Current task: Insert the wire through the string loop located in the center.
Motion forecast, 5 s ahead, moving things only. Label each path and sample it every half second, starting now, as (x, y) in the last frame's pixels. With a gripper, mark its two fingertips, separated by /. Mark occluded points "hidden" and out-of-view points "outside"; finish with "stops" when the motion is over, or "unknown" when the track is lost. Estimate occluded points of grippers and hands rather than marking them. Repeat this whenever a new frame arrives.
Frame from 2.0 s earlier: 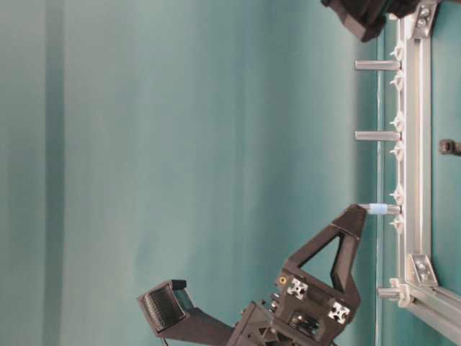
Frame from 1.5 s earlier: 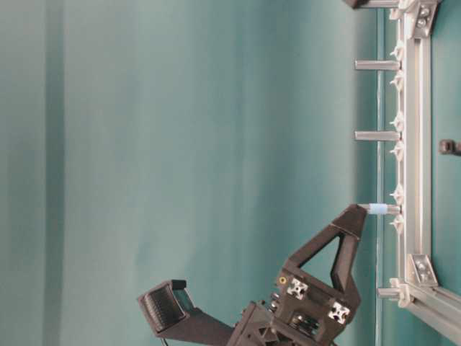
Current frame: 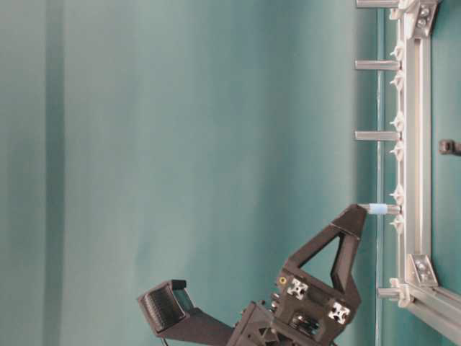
left gripper: (361, 207)/(357, 205) (361, 207)/(357, 205) (361, 207)/(357, 205) (363, 207)/(359, 206) (369, 209)/(365, 208) (377, 212)/(373, 211) outside outside outside (443, 221)/(460, 239) outside

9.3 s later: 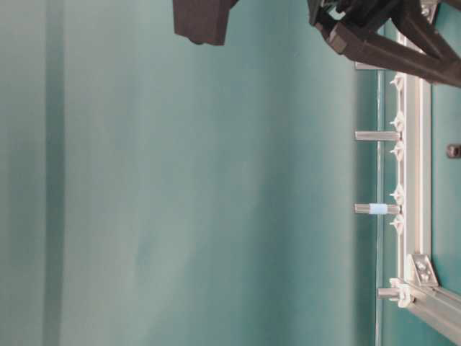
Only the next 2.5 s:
right gripper: outside outside outside outside (433, 83)/(459, 37) (372, 62)/(416, 19)

